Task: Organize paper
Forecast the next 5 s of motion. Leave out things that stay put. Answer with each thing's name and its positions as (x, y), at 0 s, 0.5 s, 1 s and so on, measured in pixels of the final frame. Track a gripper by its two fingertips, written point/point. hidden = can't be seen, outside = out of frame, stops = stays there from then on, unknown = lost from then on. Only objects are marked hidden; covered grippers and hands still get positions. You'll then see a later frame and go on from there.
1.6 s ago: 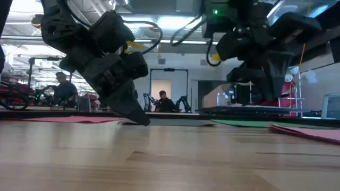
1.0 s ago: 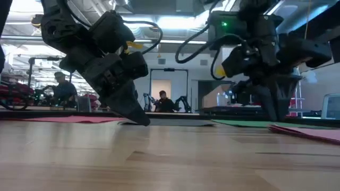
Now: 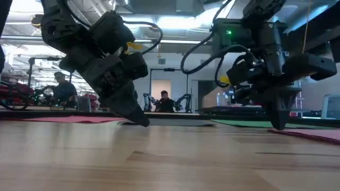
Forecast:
pink paper sheet: (322, 134) (312, 134) (303, 134) (303, 134) (303, 134) (303, 134) (303, 134) (299, 134) (284, 137) stops
left gripper: (147, 125)/(145, 125) (158, 103)/(141, 108) (169, 81)/(137, 91) (187, 67)/(148, 79) (205, 62)/(164, 73) (226, 91)/(194, 96) (246, 120)/(224, 118) (234, 132)/(231, 131) (212, 90)/(208, 91) (220, 105)/(216, 106) (228, 120)/(224, 120)
right gripper: (281, 129)/(278, 129) (241, 113)/(239, 112) (202, 97)/(200, 95) (213, 65)/(224, 65) (224, 41)/(242, 41) (231, 42)/(242, 42) (238, 43)/(241, 44) (243, 42)/(245, 43) stops

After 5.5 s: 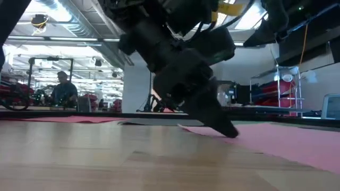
pink paper sheet: (284, 141) (265, 147) (254, 151) (253, 151) (250, 152) (238, 154) (212, 157) (199, 158) (202, 157) stops
left gripper: (235, 135)/(232, 135) (201, 108)/(198, 108) (192, 90)/(188, 90) (217, 115)/(212, 114) (240, 148)/(203, 140) (239, 136)/(169, 122) (196, 141)/(166, 134) (188, 101)/(157, 109) (200, 37)/(139, 62) (147, 63)/(112, 84) (76, 132)/(75, 132)
right gripper: (244, 45)/(246, 46) (244, 45)/(246, 46) (243, 41)/(245, 41) (241, 30)/(244, 31) (241, 23)/(243, 23) stops

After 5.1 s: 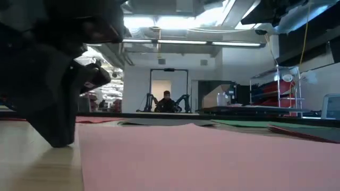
pink paper sheet: (202, 157) (203, 157) (204, 155) (162, 150) (120, 146) (95, 143) (95, 143) (96, 147) (56, 147) (33, 146) (33, 146)
left gripper: (62, 145)/(67, 142) (73, 135)/(78, 133) (143, 50)/(138, 52) (88, 82)/(85, 82) (33, 114)/(32, 112) (0, 90)/(0, 89) (172, 68)/(167, 69) (142, 166)/(138, 164) outside outside outside
right gripper: (241, 22)/(244, 23) (243, 24)/(245, 25) (243, 24)/(245, 25) (243, 25)/(246, 26) (244, 26)/(247, 27) stops

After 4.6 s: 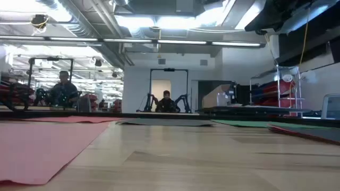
pink paper sheet: (33, 146) (33, 146) (37, 144) (48, 143) (54, 142) (42, 139) (30, 136) (17, 130) (15, 129) (15, 129) (21, 129)
left gripper: outside outside (0, 146)/(0, 143) (3, 127)/(5, 125) (5, 115)/(8, 113) (3, 127)/(5, 124) (0, 138)/(1, 136) (0, 134)/(0, 132) outside (20, 127)/(24, 126) (28, 128)/(32, 127)

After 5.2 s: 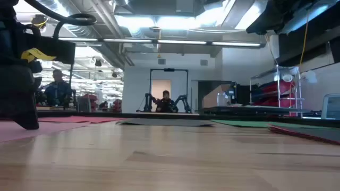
left gripper: (32, 128)/(36, 127) (24, 117)/(29, 116) (10, 104)/(15, 102) (81, 82)/(65, 96) (153, 61)/(114, 90) (168, 68)/(127, 92) (170, 76)/(131, 93) (173, 51)/(137, 82) (142, 34)/(118, 79) (143, 39)/(119, 81) (141, 37)/(119, 80)
right gripper: (246, 31)/(249, 31) (247, 31)/(249, 31) (248, 32)/(250, 32) (261, 60)/(262, 60) (275, 89)/(273, 88) (278, 113)/(275, 112) (277, 130)/(274, 128) (276, 122)/(273, 121) (285, 125)/(281, 124) (288, 130)/(285, 129) (271, 120)/(268, 119)

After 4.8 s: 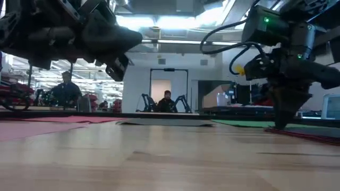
dark gray paper sheet: (320, 133) (311, 123) (240, 119) (202, 113) (173, 109) (162, 109) (158, 111) (157, 117) (162, 120) (165, 121) (165, 121)
left gripper: (141, 38)/(119, 81) (140, 37)/(118, 80) (130, 33)/(110, 80) (121, 21)/(106, 74) (112, 11)/(101, 71) (112, 11)/(101, 71) (113, 11)/(101, 71) (113, 12)/(101, 72) (111, 11)/(100, 71) (114, 11)/(99, 70) (142, 55)/(100, 88)
right gripper: (280, 129)/(278, 128) (256, 107)/(253, 106) (210, 80)/(209, 79) (184, 80)/(183, 79) (159, 82)/(158, 81) (152, 85)/(151, 84) (148, 83)/(149, 81) (146, 81)/(153, 78) (153, 78)/(161, 74) (177, 72)/(179, 71) (198, 101)/(201, 100)

